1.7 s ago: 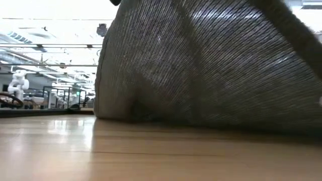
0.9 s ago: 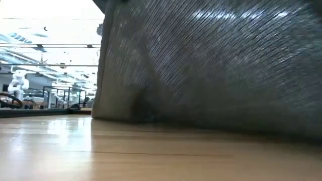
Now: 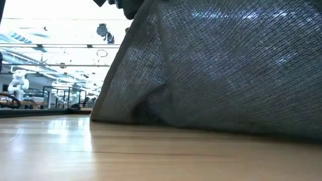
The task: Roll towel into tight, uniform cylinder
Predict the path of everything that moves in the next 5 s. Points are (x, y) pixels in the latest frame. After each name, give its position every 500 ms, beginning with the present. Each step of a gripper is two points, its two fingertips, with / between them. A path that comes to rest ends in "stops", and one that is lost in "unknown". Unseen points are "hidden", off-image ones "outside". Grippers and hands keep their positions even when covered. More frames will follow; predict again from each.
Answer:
dark grey towel: (219, 66) (218, 66) (219, 67) (228, 72) (236, 77) (244, 80) (248, 82) (237, 82) (215, 78) (191, 64) (190, 63)
robot's left gripper: outside outside outside (121, 47)/(115, 34) (91, 102)/(82, 102) (96, 107)/(86, 110) (91, 117)/(81, 118) (69, 115)/(69, 115) (35, 69)/(35, 69) outside outside

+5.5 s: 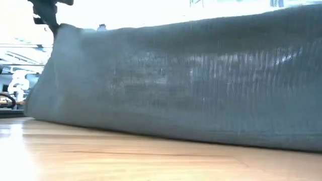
dark grey towel: (192, 80) (198, 99) (200, 106) (196, 110) (189, 114) (194, 110) (200, 106) (200, 96) (198, 103) (199, 109) (199, 114)
robot's left gripper: (57, 29)/(57, 29) (84, 60)/(84, 60) (92, 73)/(92, 73) (91, 75)/(91, 75) (96, 74)/(96, 74) (103, 80)/(103, 80) (98, 82)/(98, 82) (78, 61)/(78, 61) (85, 60)/(85, 60) (99, 75)/(99, 75) (100, 85)/(100, 85)

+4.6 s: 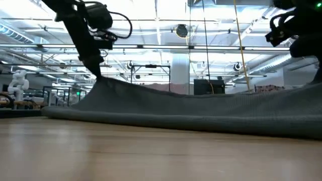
dark grey towel: (200, 110) (199, 115) (199, 114) (195, 115) (191, 116) (188, 116) (186, 116) stops
robot's left gripper: (100, 77)/(100, 77) (100, 85)/(100, 85) (97, 85)/(97, 85) (96, 87)/(96, 87) (96, 87)/(96, 87) (98, 86)/(98, 86) (98, 86)/(98, 86) (92, 88)/(92, 88) stops
robot's right gripper: outside (320, 83)/(320, 83) (316, 83)/(316, 83) (304, 84)/(304, 84) (298, 87)/(303, 81) (302, 85)/(313, 75) (274, 90)/(290, 85) (266, 105)/(274, 102) (291, 115)/(297, 112) (303, 120)/(309, 118) (295, 114)/(304, 110)

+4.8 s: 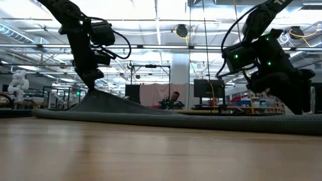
dark grey towel: (184, 117) (184, 117) (184, 117) (184, 117) (184, 117) (184, 117) (184, 117) (180, 116) (171, 112) (163, 107) (159, 104)
robot's left gripper: (93, 89)/(93, 89) (93, 90)/(93, 90) (93, 90)/(93, 90) (93, 90)/(93, 90) (93, 90)/(93, 90) (93, 90)/(93, 90) (93, 90)/(93, 90) (92, 90)/(92, 90) (90, 77)/(90, 77) (82, 70)/(82, 70) (92, 52)/(92, 52)
robot's right gripper: (303, 115)/(311, 112) (306, 120)/(316, 116) (301, 126)/(310, 124) (301, 118)/(301, 118) (306, 116)/(317, 114) (304, 122)/(315, 121) (307, 124)/(312, 124) (298, 113)/(298, 113) (290, 104)/(290, 104) (270, 103)/(270, 103) (262, 94)/(262, 94)

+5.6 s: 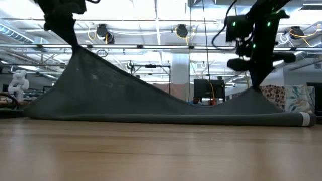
dark grey towel: (155, 100) (150, 102) (145, 103) (143, 103) (166, 97) (173, 94) (170, 95) (166, 97) (168, 98) stops
robot's left gripper: (77, 48)/(77, 48) outside (58, 50)/(58, 50) (58, 66)/(58, 66) (68, 55)/(68, 55) (69, 51)/(69, 51) (71, 49)/(71, 49) (74, 51)/(74, 51) (76, 55)/(76, 55) stops
robot's right gripper: (256, 86)/(256, 86) (256, 55)/(256, 55) (253, 78)/(253, 78) (251, 90)/(251, 90) (265, 55)/(265, 55) (287, 33)/(288, 33) (272, 49)/(272, 49) (276, 72)/(276, 72) (285, 80)/(285, 80) (287, 54)/(287, 54) (294, 72)/(294, 72)

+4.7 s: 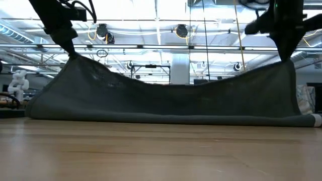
dark grey towel: (171, 97) (167, 99) (165, 101) (163, 104) (162, 110) (166, 113) (173, 117) stops
robot's left gripper: (75, 55)/(75, 55) (76, 54)/(76, 54) (78, 55)/(78, 55) (82, 58)/(82, 58) (88, 63)/(88, 64) (81, 70)/(83, 73) (90, 72)/(93, 75) (85, 86)/(82, 87) (78, 90)/(72, 89) (77, 100)/(71, 102) (78, 99)/(77, 99)
robot's right gripper: (288, 61)/(288, 61) (285, 79)/(285, 79) (286, 83)/(286, 83) (281, 86)/(288, 84) (275, 76)/(285, 73) (259, 78)/(269, 78) (259, 77)/(268, 78) (259, 75)/(266, 77) (259, 74)/(266, 76) (257, 75)/(264, 76) (254, 74)/(260, 76)

